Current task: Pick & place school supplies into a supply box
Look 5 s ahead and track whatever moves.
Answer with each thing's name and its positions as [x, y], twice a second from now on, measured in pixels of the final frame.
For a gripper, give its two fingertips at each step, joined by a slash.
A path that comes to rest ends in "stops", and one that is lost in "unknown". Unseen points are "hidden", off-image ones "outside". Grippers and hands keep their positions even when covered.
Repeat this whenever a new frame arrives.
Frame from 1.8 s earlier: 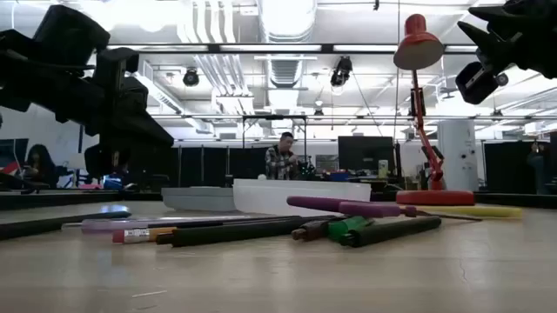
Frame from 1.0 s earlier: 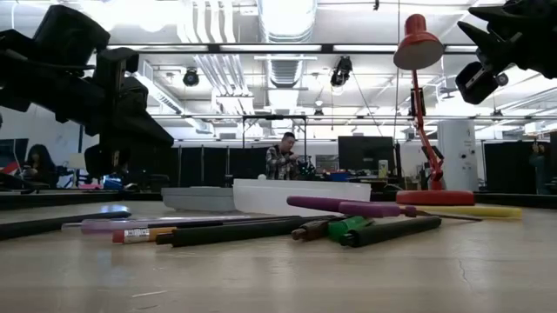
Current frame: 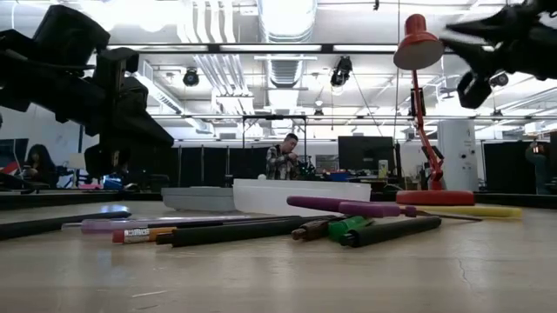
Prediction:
purple scissors: [370, 208] [370, 208] [370, 208] [370, 208] [370, 208] [370, 208] [376, 205] [388, 203] [396, 204] stops
brown click pen: [320, 228] [320, 228] [320, 228] [320, 228] [320, 228] [320, 228] [307, 225] [300, 223] stops
thick black click pen: [244, 230] [244, 230] [244, 230] [244, 230] [244, 230] [244, 230] [240, 230] [234, 230] stops
robot's left gripper: [172, 143]/[172, 143] [191, 119]/[191, 119] [197, 75]/[197, 75] [190, 97]/[191, 83] [188, 103]/[189, 90] [180, 118]/[182, 105] stops
robot's right gripper: [442, 32]/[438, 40] [426, 117]/[427, 125] [426, 142]/[431, 149] [404, 115]/[400, 128] [376, 156]/[360, 161] [368, 199]/[347, 196] [362, 227]/[344, 220] [375, 194]/[372, 194] [335, 119]/[335, 119] [381, 144]/[372, 147] [385, 180]/[365, 183]

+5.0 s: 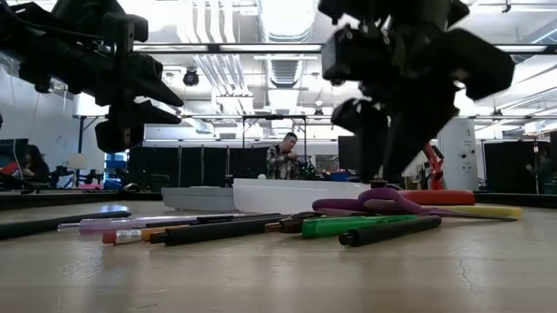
purple scissors: [398, 205] [402, 207] [401, 199] [399, 190] [342, 132] [305, 158] [297, 182] [295, 199] [294, 206] stops
yellow pen: [468, 211] [470, 211] [463, 210] [456, 210] stops
black click pen with white logo: [393, 231] [393, 231] [405, 232] [417, 232] [433, 235] stops
green pen: [359, 225] [363, 225] [378, 226] [394, 228] [404, 231] stops
brown click pen: [303, 222] [309, 223] [314, 223] [319, 223] [326, 224] stops
orange pencil with eraser: [205, 230] [205, 230] [205, 230] [205, 230] [205, 230] [205, 230] [200, 230] [194, 230] stops
robot's right gripper: [385, 180]/[365, 183] [383, 206]/[369, 207] [385, 218]/[380, 218] [395, 205]/[389, 204] [350, 124]/[344, 124] [302, 169]/[296, 167] [295, 188]/[289, 187] [291, 187]/[281, 183] [331, 137]/[319, 137] [449, 177]/[427, 176] [466, 200]/[444, 197]

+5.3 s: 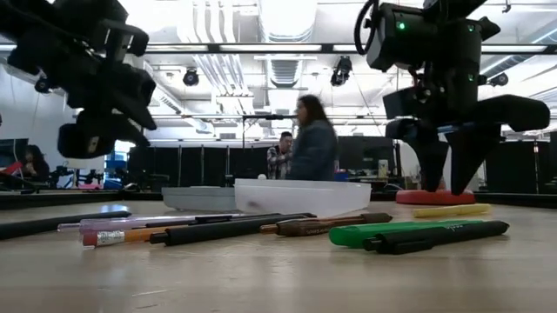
yellow pen: [453, 210] [454, 210] [439, 195] [363, 136] hidden hidden hidden hidden hidden hidden hidden
black marker pen: [57, 224] [57, 224] [57, 224] [57, 224] [57, 224] [57, 224] [57, 224] [57, 224] [107, 183] [169, 130] [272, 125]
robot's left gripper: [147, 143]/[153, 131] [164, 133]/[169, 120] [162, 135]/[167, 123] [159, 139]/[164, 127] [146, 149]/[154, 137] [105, 146]/[118, 136] [85, 177]/[114, 173] [79, 212]/[110, 206] [81, 233]/[90, 233] [173, 143]/[174, 142] [288, 121]/[289, 120]
robot's right gripper: [454, 196]/[433, 193] [472, 220]/[453, 216] [445, 208]/[443, 208] [345, 144]/[343, 143] [316, 162]/[306, 156] [333, 132]/[321, 127] [383, 124]/[370, 122] [410, 130]/[399, 129] [401, 123]/[394, 124] [411, 129]/[402, 127] [409, 120]/[403, 120]

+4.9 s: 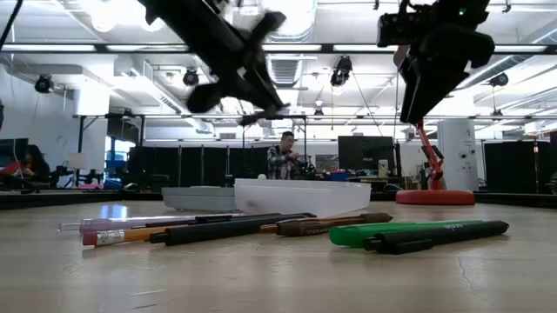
black marker pen: [265, 114] [299, 167] hidden hidden hidden hidden hidden hidden hidden hidden hidden
translucent lilac pen: [155, 223] [155, 223] [155, 223] [155, 223] [155, 223] [161, 221] [187, 209] [241, 183] [284, 162] hidden hidden
robot's left gripper: [280, 111]/[281, 110] [310, 169]/[311, 168] [306, 164]/[321, 157] [229, 139]/[230, 128] [167, 212]/[164, 212] [159, 236]/[160, 237] [190, 204]/[191, 203] [271, 126]/[272, 125] [292, 166]/[296, 163] [290, 150]/[299, 142] [230, 157]/[240, 149]
robot's right gripper: [410, 123]/[403, 122] [400, 116]/[400, 115] [401, 119]/[401, 117] [401, 119]/[400, 117] [390, 114]/[391, 114] [387, 112]/[389, 113] [386, 112]/[389, 114] [382, 110]/[391, 114] [384, 109]/[392, 113] [389, 111]/[393, 114] [390, 108]/[386, 113]

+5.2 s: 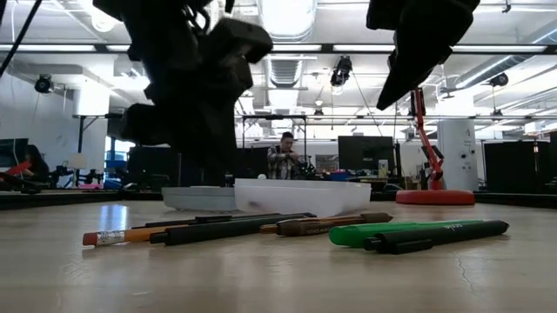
slim black pen: [211, 221] [211, 221] [209, 221] [206, 222] [228, 176] [278, 142] hidden hidden hidden hidden hidden
robot's left gripper: [223, 179]/[234, 172] [223, 199]/[232, 198] [229, 220]/[238, 220] [218, 239]/[225, 239] [231, 203]/[232, 202] [308, 131]/[309, 130] [297, 169]/[302, 166] [309, 136]/[318, 127] [272, 130]/[284, 118] [233, 132]/[247, 118] [180, 143]/[189, 130]
robot's right gripper: [381, 102]/[379, 109] [383, 104]/[382, 111] [383, 105]/[383, 112] [388, 113]/[387, 118] [390, 115]/[389, 119] [382, 79]/[391, 85] [388, 87]/[397, 93] [393, 92]/[401, 96] [489, 114]/[460, 125] [547, 114]/[477, 139] [529, 167]/[458, 179]

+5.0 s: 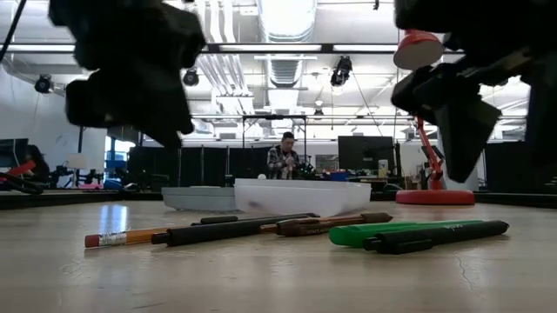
black click pen with white logo: [437, 236] [437, 236] [442, 236] [447, 237] [402, 121] [345, 143] hidden hidden hidden hidden hidden
robot's left gripper: [180, 143]/[189, 130] [155, 144]/[163, 131] [153, 146]/[161, 134] [151, 146]/[158, 133] [150, 146]/[157, 133] [158, 141]/[167, 128] [172, 135]/[181, 121] [175, 134]/[185, 121] [182, 181]/[193, 170] [217, 210]/[231, 206] [228, 219]/[242, 215]
robot's right gripper: [529, 167]/[458, 179] [492, 198]/[438, 204] [484, 246]/[446, 243] [464, 253]/[445, 248] [425, 146]/[423, 146] [338, 139]/[337, 138] [321, 181]/[317, 179] [315, 146]/[306, 140] [333, 125]/[329, 129] [388, 107]/[384, 112] [421, 95]/[416, 104]

